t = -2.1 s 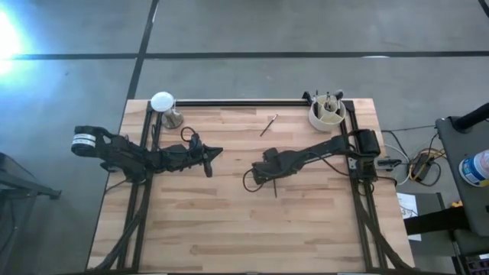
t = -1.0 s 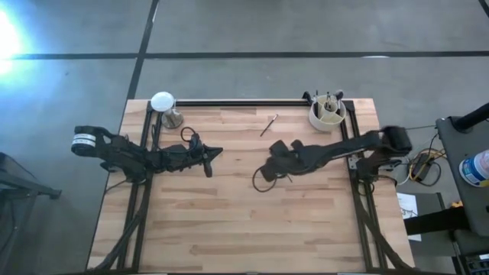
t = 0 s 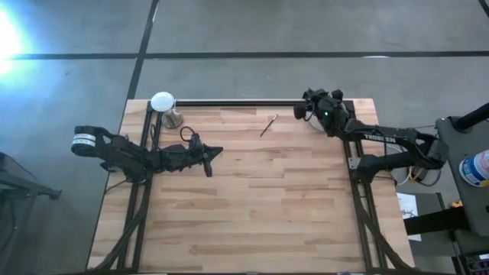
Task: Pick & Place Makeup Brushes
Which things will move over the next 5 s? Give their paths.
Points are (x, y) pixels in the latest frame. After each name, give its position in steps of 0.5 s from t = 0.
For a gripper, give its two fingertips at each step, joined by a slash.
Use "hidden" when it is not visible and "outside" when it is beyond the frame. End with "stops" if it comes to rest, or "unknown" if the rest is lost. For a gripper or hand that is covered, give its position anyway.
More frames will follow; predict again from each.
robot's left gripper: (223, 148)/(223, 148) (223, 148)/(223, 148) (223, 148)/(223, 148) (229, 147)/(229, 147) (251, 145)/(251, 145) (253, 131)/(254, 133) (248, 135)/(250, 137) (235, 140)/(237, 141) stops
robot's right gripper: (309, 91)/(309, 91) (313, 90)/(313, 90) (315, 93)/(315, 93) (312, 98)/(317, 97) (306, 112)/(306, 112) (299, 124)/(299, 124) (284, 124)/(284, 124) (273, 118)/(277, 117) (270, 120)/(274, 119) (266, 126)/(268, 125) (273, 125)/(277, 123)

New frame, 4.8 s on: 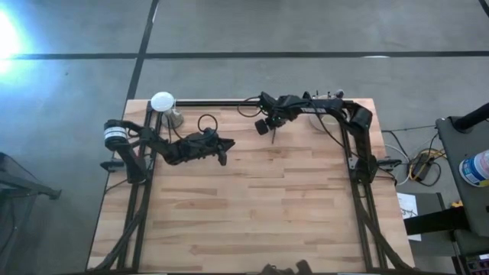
black makeup brush with silver ferrule: (275, 131) (273, 131) (272, 131) (273, 131) (273, 131) (272, 136) (271, 140) (268, 145) (262, 147) stops
robot's left gripper: (234, 141)/(235, 143) (234, 141)/(235, 143) (234, 141)/(235, 143) (234, 141)/(235, 143) (234, 141)/(236, 143) (234, 141)/(235, 143) (238, 145)/(239, 147) (251, 148)/(252, 150) (260, 148)/(260, 151) stops
robot's right gripper: (271, 126)/(272, 125) (272, 118)/(275, 117) (272, 118)/(275, 117) (271, 119)/(274, 118) (273, 121)/(274, 121) (275, 123)/(275, 123) (273, 125)/(273, 125) (269, 134)/(269, 134) (263, 137)/(263, 137) stops

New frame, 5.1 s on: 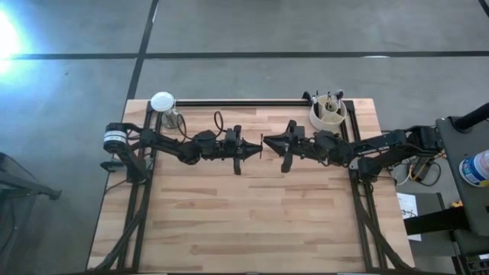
black makeup brush with silver ferrule: (261, 146) (261, 147) (261, 147) (262, 148) (268, 145) (292, 127) (316, 109) (326, 103) stops
robot's left gripper: (261, 147)/(261, 147) (261, 148)/(261, 148) (261, 149)/(261, 149) (261, 149)/(261, 149) (261, 146)/(261, 150) (253, 147)/(253, 150) (252, 149)/(252, 150) (251, 149)/(251, 150) (247, 144)/(247, 145) (225, 137)/(225, 138) (211, 140)/(211, 141)
robot's right gripper: (264, 139)/(264, 137) (267, 144)/(269, 138) (255, 144)/(256, 139) (259, 140)/(259, 140) (269, 134)/(269, 134) (319, 91)/(319, 91) (330, 89)/(330, 89) (326, 95)/(327, 95) (325, 94)/(331, 93) (316, 103)/(316, 103) (312, 124)/(312, 124)

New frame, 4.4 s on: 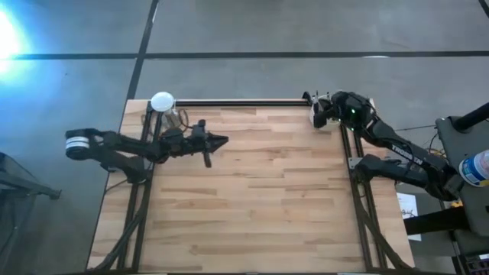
robot's left gripper: (229, 137)/(230, 139) (213, 140)/(214, 141) (204, 139)/(205, 140) (200, 138)/(200, 139) (196, 138)/(196, 139) (195, 142)/(196, 144) (195, 142)/(195, 143) (193, 142)/(194, 144) stops
robot's right gripper: (320, 100)/(320, 100) (311, 121)/(311, 121) (318, 126)/(318, 126) (318, 127)/(318, 127) (318, 127)/(318, 127) (317, 131)/(317, 131) (316, 130)/(316, 130) (312, 139)/(312, 139) stops

